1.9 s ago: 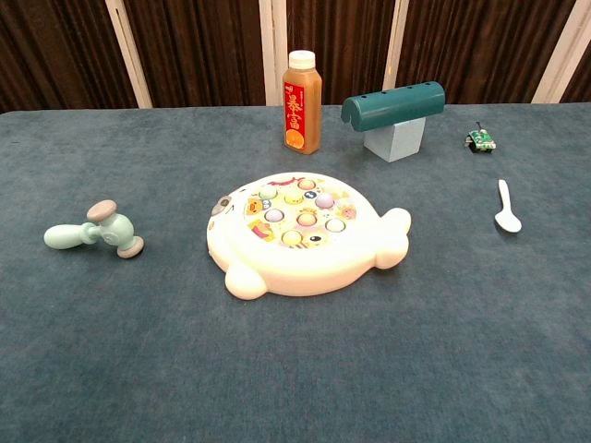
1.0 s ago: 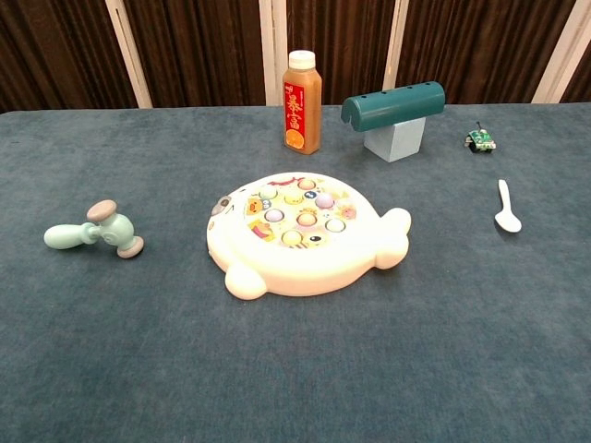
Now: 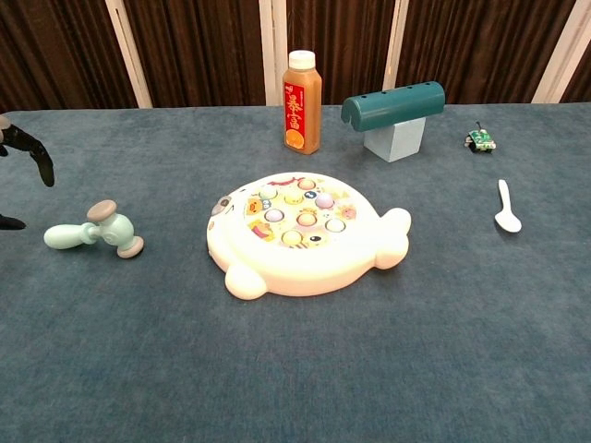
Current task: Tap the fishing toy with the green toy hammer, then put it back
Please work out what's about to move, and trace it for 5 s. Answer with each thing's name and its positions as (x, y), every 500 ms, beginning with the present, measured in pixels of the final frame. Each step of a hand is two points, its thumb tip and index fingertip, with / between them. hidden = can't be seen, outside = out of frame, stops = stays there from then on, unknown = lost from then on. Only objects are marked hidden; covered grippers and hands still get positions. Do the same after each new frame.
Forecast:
green toy hammer: (99, 232) (99, 232) (99, 232) (99, 231) (100, 229) (101, 229) (104, 222) (129, 197) (171, 157) (213, 140) (234, 146)
five-fingered robot hand: (24, 225)/(50, 185) (58, 230)/(76, 202) (84, 234)/(98, 208) (98, 235)/(109, 206) (99, 234)/(109, 206) (98, 235)/(107, 207) (102, 228)/(109, 203) (127, 204)/(133, 177) (169, 164)/(175, 136) (212, 146)/(217, 118) (235, 151)/(241, 124)

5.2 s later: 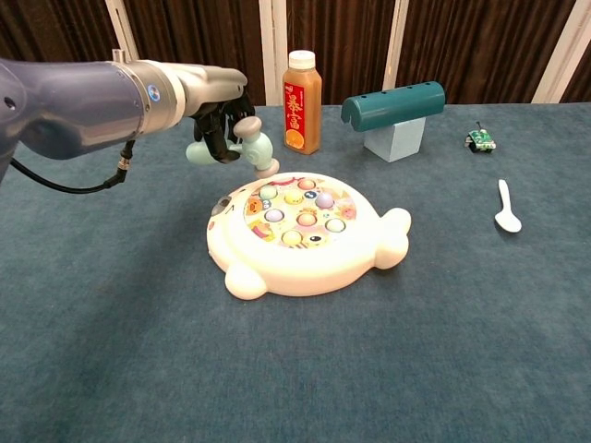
green toy hammer: (238, 150) (244, 163) (252, 157) (263, 151) (265, 166) (264, 166) (234, 150) (144, 175) (114, 205) (106, 223) (103, 227)
five-fingered robot hand: (239, 155)/(247, 127) (245, 168)/(253, 140) (253, 162)/(261, 134) (265, 157)/(273, 129) (268, 172)/(276, 145) (266, 171)/(275, 144) (235, 156)/(245, 128) (144, 181)/(153, 152) (114, 212)/(122, 184) (106, 230)/(114, 203) (102, 238)/(112, 206)

